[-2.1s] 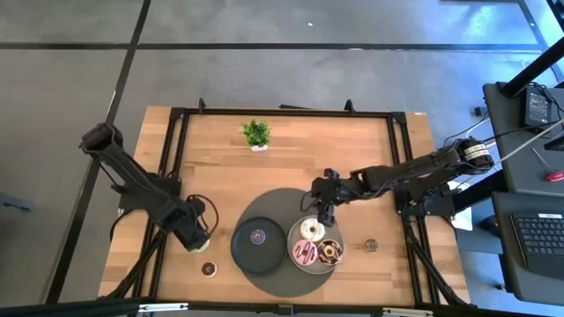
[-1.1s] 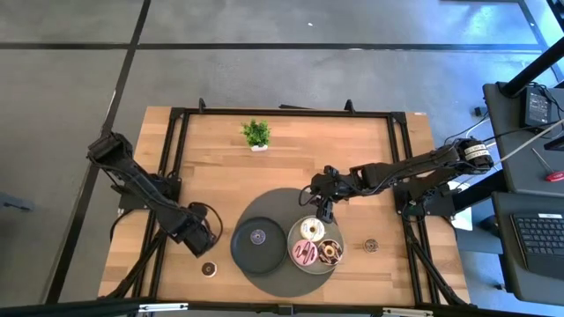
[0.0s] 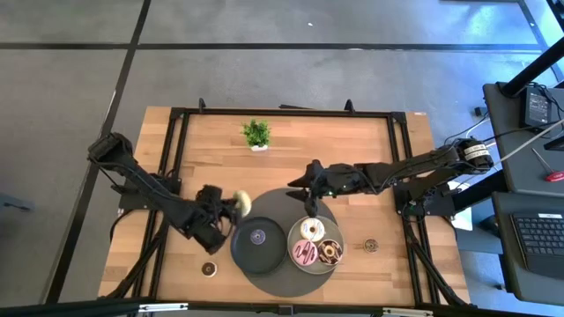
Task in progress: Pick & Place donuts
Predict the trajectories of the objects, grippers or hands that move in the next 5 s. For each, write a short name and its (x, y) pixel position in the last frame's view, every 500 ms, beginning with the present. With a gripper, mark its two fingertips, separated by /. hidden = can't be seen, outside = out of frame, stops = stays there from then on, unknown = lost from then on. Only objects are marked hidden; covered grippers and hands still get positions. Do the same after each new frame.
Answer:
green frosted donut: (241, 203) (262, 184) (279, 169) (279, 169) (283, 168) (285, 169) (285, 168) (291, 186) (317, 247) stops
robot's left gripper: (236, 200)/(237, 200) (268, 173)/(268, 173) (274, 166)/(274, 166) (276, 167)/(276, 167) (279, 169)/(279, 169) (280, 171)/(280, 171) (277, 168)/(280, 170) (260, 165)/(263, 167) (258, 167)/(261, 170) (260, 173)/(263, 175) (260, 173)/(263, 176)
robot's right gripper: (287, 194)/(289, 186) (282, 197)/(284, 183) (284, 191)/(289, 175) (283, 189)/(288, 175) (285, 179)/(291, 166) (289, 171)/(292, 165) (290, 169)/(291, 167) (293, 181)/(294, 179) (317, 240)/(317, 238) stops

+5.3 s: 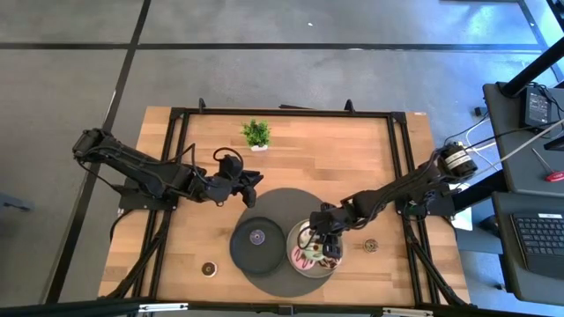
small dark chocolate donut: (209, 269) (209, 269) (209, 269) (209, 269) (209, 269) (209, 269) (209, 269) (215, 263) (222, 258) (232, 252) (243, 246)
robot's left gripper: (260, 173)/(263, 176) (260, 181)/(262, 185) (223, 231)/(223, 235) (208, 253)/(207, 257) (208, 255)/(208, 261) (209, 256)/(209, 265) (209, 258)/(210, 267) (209, 260)/(209, 268) (211, 262)/(211, 265) (236, 246)/(236, 248) (244, 241)/(244, 242)
robot's right gripper: (317, 243)/(317, 237) (317, 243)/(317, 233) (319, 227)/(320, 217) (317, 221)/(318, 212) stops

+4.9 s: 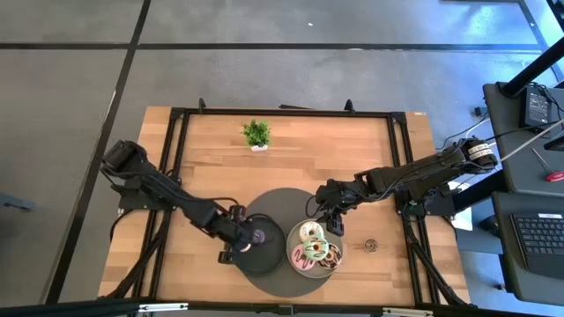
robot's left gripper: (244, 240)/(244, 241) (245, 244)/(244, 245) (246, 244)/(246, 246) (246, 244)/(246, 247) (247, 241)/(246, 249) (247, 241)/(246, 249) (247, 240)/(247, 251) (252, 232)/(253, 243) (263, 219)/(264, 230) (265, 215)/(266, 225) (265, 215)/(266, 226)
robot's right gripper: (317, 221)/(318, 212) (317, 221)/(318, 212) (317, 221)/(318, 212) (317, 221)/(318, 212) (317, 221)/(318, 212) (317, 221)/(318, 212) (317, 222)/(318, 212) (326, 225)/(327, 216) (363, 241)/(369, 233) (372, 245)/(379, 240) (374, 243)/(378, 240)

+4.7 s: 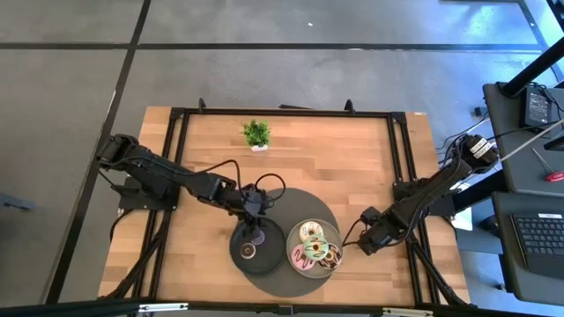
small brown drizzled donut: hidden hidden hidden hidden (321, 201) (300, 198) (294, 200) (292, 203) (285, 205) (279, 206) (278, 206)
robot's left gripper: (265, 215)/(266, 225) (265, 215)/(266, 225) (265, 215)/(266, 225) (265, 216)/(266, 226) (263, 216)/(264, 226) (250, 209)/(253, 219) (249, 205)/(253, 215) (249, 204)/(253, 214) (249, 204)/(253, 214) (250, 204)/(254, 214) (251, 199)/(255, 209)
robot's right gripper: (374, 243)/(380, 239) (373, 243)/(378, 240) (371, 244)/(374, 241) (372, 244)/(372, 244) (335, 209)/(335, 209) (302, 191)/(302, 191) (294, 202)/(295, 201) (294, 202)/(295, 201) (283, 200)/(284, 199) (281, 204)/(282, 202) (286, 204)/(289, 198)

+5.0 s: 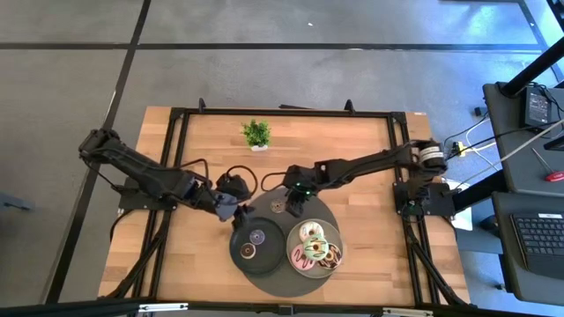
small brown drizzled donut: (278, 206) (278, 206) (278, 206) (278, 206) (278, 206) (277, 207) (271, 223) (264, 245) (263, 251) stops
robot's left gripper: (251, 199)/(255, 209) (274, 195)/(277, 206) (275, 196)/(277, 205) (274, 197)/(277, 206) (276, 198)/(278, 204) (276, 202)/(277, 204) (276, 210)/(276, 210) (264, 243)/(264, 243) (264, 247)/(264, 247) stops
robot's right gripper: (286, 204)/(289, 198) (305, 197)/(308, 192) (306, 201)/(309, 196) (306, 201)/(309, 195) (306, 201)/(309, 195) (306, 201)/(309, 195) (306, 201)/(309, 195) (306, 192)/(310, 186) stops

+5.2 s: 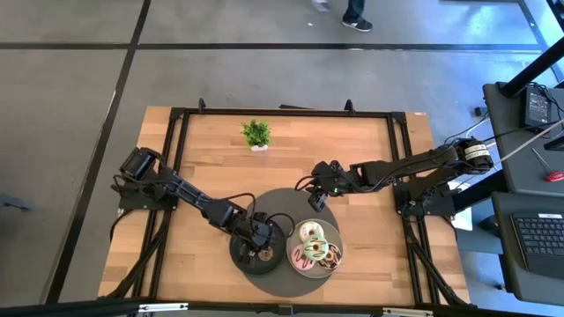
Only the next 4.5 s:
robot's left gripper: (267, 249)/(267, 249) (265, 249)/(265, 249) (266, 248)/(265, 249) (264, 245)/(263, 249) (260, 223)/(259, 228) (237, 198)/(236, 203) (224, 187)/(223, 191) (223, 179)/(222, 183) (224, 174)/(224, 178) (224, 170)/(224, 174)
robot's right gripper: (307, 189)/(310, 184) (307, 189)/(310, 184) (307, 189)/(310, 184) (307, 189)/(310, 184) (312, 197)/(314, 191) (340, 204)/(340, 198) (357, 204)/(354, 198) (365, 202)/(361, 195) (369, 203)/(365, 195) (359, 197)/(357, 189)

